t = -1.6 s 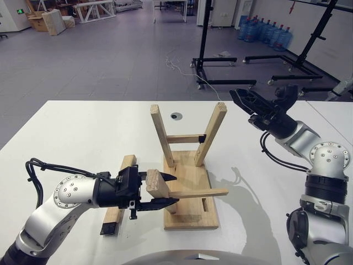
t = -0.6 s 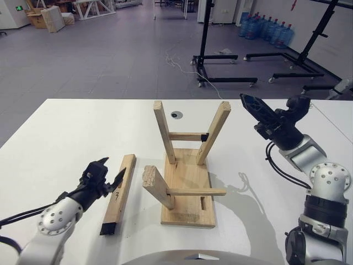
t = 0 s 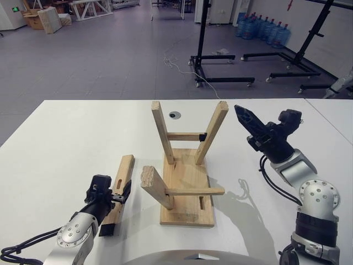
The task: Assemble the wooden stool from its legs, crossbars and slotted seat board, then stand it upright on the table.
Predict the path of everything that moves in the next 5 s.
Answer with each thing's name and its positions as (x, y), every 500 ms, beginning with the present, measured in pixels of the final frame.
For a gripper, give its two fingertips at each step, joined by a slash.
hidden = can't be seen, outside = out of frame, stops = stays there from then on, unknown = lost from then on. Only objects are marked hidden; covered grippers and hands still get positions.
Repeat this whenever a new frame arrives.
wooden stool frame: (184, 172) (184, 172) (184, 172) (185, 172) (185, 173) (186, 173) (186, 173) (184, 174) (178, 174) (178, 173) (177, 169)
wooden leg with black-taped end: (118, 194) (116, 193) (105, 171) (137, 133) (168, 124) (171, 126) (208, 132) (232, 157) (226, 172) (216, 177) (216, 177)
left gripper: (107, 178)/(131, 179) (105, 188)/(125, 189) (95, 176)/(111, 176) (125, 144)/(139, 150) (154, 138)/(166, 151) (157, 139)/(168, 153) (131, 130)/(145, 136) (109, 125)/(125, 127) (105, 127)/(122, 129) (108, 130)/(125, 132) (107, 134)/(124, 137)
right gripper: (234, 105)/(238, 106) (233, 108)/(236, 108) (232, 103)/(236, 103) (208, 98)/(212, 93) (188, 103)/(185, 93) (183, 104)/(177, 96) (217, 111)/(213, 104) (240, 137)/(234, 128) (233, 151)/(225, 141) (219, 164)/(215, 151) (218, 175)/(216, 158)

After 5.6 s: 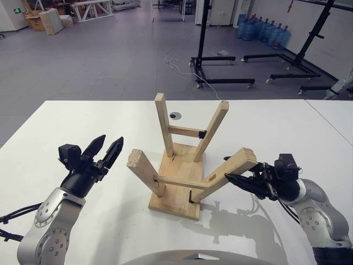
wooden stool frame: (179, 163) (177, 166) (174, 164) (171, 163) (167, 161) (166, 161) (166, 161) (165, 161) (164, 160) (161, 158) (161, 158)
wooden leg with black-taped end: (221, 177) (220, 179) (216, 180) (212, 179) (207, 177) (205, 177) (203, 178) (202, 179) (197, 176) (191, 173) (190, 174)
left gripper: (105, 135)/(122, 136) (106, 132)/(124, 134) (107, 133)/(124, 135) (111, 134)/(128, 137) (119, 133)/(137, 136) (118, 136)/(137, 135) (116, 137)/(136, 135) (120, 136)/(139, 136) (118, 135)/(137, 134) (114, 133)/(134, 132) (114, 134)/(133, 133)
right gripper: (224, 174)/(223, 158) (223, 181)/(221, 162) (218, 183)/(217, 164) (213, 182)/(212, 163) (208, 179)/(207, 161) (205, 179)/(205, 161) (203, 181)/(203, 162) (201, 183)/(201, 164) (195, 180)/(194, 161) (189, 176)/(188, 158) (188, 176)/(187, 159)

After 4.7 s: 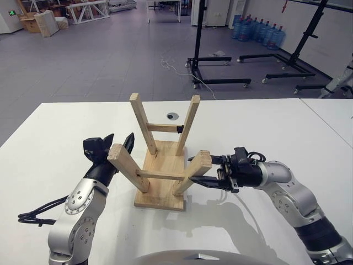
wooden stool frame: (161, 158) (160, 158) (160, 158) (169, 163) (174, 159) (177, 158) (176, 156) (175, 153) (174, 153) (171, 153) (166, 153)
wooden leg with black-taped end: (191, 174) (190, 173) (189, 173) (202, 181) (210, 171) (213, 168) (210, 168) (207, 167) (206, 167) (199, 169) (187, 170)
left gripper: (114, 134)/(133, 132) (114, 134)/(133, 133) (115, 135)/(133, 134) (121, 126)/(139, 126) (94, 96)/(116, 98) (126, 96)/(145, 104) (155, 101)/(171, 111) (139, 100)/(156, 109) (136, 122)/(154, 129) (135, 137)/(152, 141) (129, 138)/(146, 143)
right gripper: (188, 177)/(188, 160) (187, 176)/(187, 158) (186, 174)/(186, 157) (199, 184)/(200, 162) (230, 136)/(228, 116) (225, 128)/(220, 107) (216, 122)/(211, 105) (239, 97)/(236, 87) (253, 87)/(252, 80) (239, 105)/(239, 97) (216, 121)/(219, 111)

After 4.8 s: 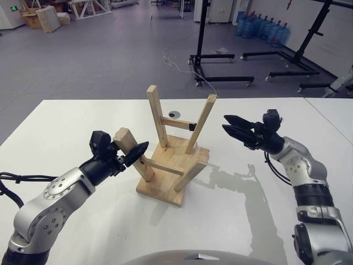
wooden stool frame: (168, 153) (164, 152) (157, 155) (152, 158) (151, 158) (153, 158) (155, 158) (155, 158) (158, 159) (163, 165) (170, 196)
wooden leg with black-taped end: (191, 171) (182, 169) (185, 165) (189, 164) (188, 168) (190, 167) (193, 165) (194, 164) (197, 163) (202, 165) (210, 172)
left gripper: (131, 138)/(149, 142) (126, 138)/(142, 145) (115, 134)/(129, 140) (102, 130)/(115, 134) (99, 149)/(111, 159) (113, 180)/(125, 198) (124, 179)/(137, 195) (126, 180)/(136, 190) (130, 184)/(138, 191) (133, 189)/(141, 197) (138, 218)/(145, 226)
right gripper: (222, 125)/(224, 116) (207, 115)/(211, 104) (202, 144)/(202, 126) (205, 166)/(200, 143) (208, 174)/(205, 154) (203, 189)/(203, 171) (200, 190)/(199, 172) (197, 186)/(196, 170) (194, 180)/(195, 168) (200, 181)/(200, 171) (215, 191)/(216, 183)

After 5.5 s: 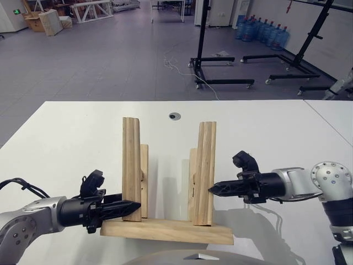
wooden stool frame: (168, 197) (168, 195) (169, 194) (169, 193) (170, 190) (175, 181) (175, 180) (177, 175) (184, 169) (189, 168) (188, 167)
wooden leg with black-taped end: (205, 176) (204, 173) (204, 171) (203, 168) (204, 167) (207, 160) (207, 158) (207, 152) (215, 147) (221, 143) (216, 137)
left gripper: (135, 197)/(141, 205) (125, 206)/(131, 221) (116, 216)/(120, 238) (112, 221)/(116, 247) (128, 206)/(132, 231) (135, 199)/(141, 222) (136, 198)/(141, 221) (139, 193)/(144, 212) (141, 185)/(145, 198) (142, 182)/(146, 196) (137, 185)/(142, 196)
right gripper: (208, 190)/(210, 184) (219, 205)/(219, 193) (230, 219)/(228, 203) (237, 231)/(233, 209) (228, 228)/(224, 206) (223, 222)/(221, 201) (222, 226)/(221, 206) (210, 210)/(214, 194) (215, 205)/(219, 191) (223, 202)/(228, 188) (236, 184)/(240, 174)

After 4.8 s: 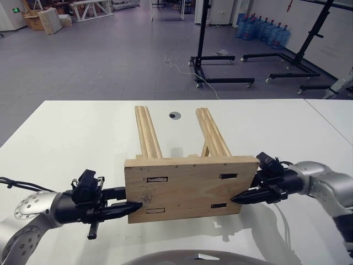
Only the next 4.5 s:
wooden stool frame: (186, 171) (190, 160) (173, 134) (187, 140) (195, 143) (196, 144) (191, 129) (187, 115) (186, 110) (186, 110)
wooden leg with black-taped end: (215, 141) (218, 132) (199, 121) (212, 131) (219, 135) (219, 136) (213, 124) (207, 112) (205, 108) (206, 108)
left gripper: (139, 191)/(143, 205) (135, 177)/(140, 182) (111, 129)/(113, 132) (109, 134)/(115, 139) (112, 145)/(122, 155) (125, 157)/(136, 173) (143, 151)/(155, 168) (146, 129)/(163, 148) (121, 92)/(149, 108) (99, 71)/(138, 79)
right gripper: (230, 199)/(234, 185) (246, 160)/(248, 156) (216, 120)/(218, 132) (231, 127)/(233, 139) (256, 124)/(249, 139) (249, 177)/(253, 179) (222, 176)/(223, 169) (203, 140)/(203, 127) (206, 96)/(219, 84) (210, 87)/(234, 82)

